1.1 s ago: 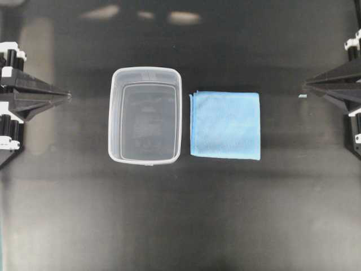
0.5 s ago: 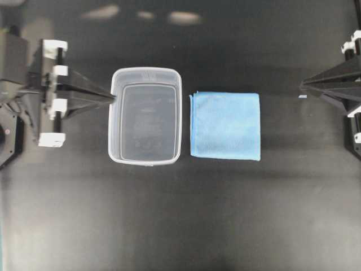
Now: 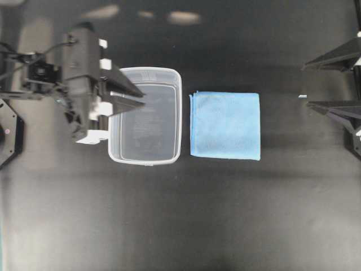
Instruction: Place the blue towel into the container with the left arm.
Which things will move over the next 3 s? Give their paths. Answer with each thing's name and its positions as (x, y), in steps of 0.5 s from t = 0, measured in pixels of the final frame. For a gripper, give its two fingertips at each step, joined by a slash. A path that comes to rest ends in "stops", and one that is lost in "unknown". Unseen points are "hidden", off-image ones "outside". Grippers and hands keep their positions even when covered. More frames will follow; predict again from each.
blue towel: (225, 125) (225, 125) (225, 125) (225, 125) (225, 126) (224, 120) (223, 117)
robot's left gripper: (143, 89)/(144, 105) (192, 80)/(194, 123) (230, 96)/(228, 135) (230, 105)/(228, 140) (225, 118)/(224, 138) (229, 123)/(228, 128) (203, 102)/(203, 108)
robot's right gripper: (312, 110)/(307, 63) (323, 104)/(317, 57) (344, 98)/(338, 49) (348, 94)/(342, 45) (346, 96)/(340, 46) stops

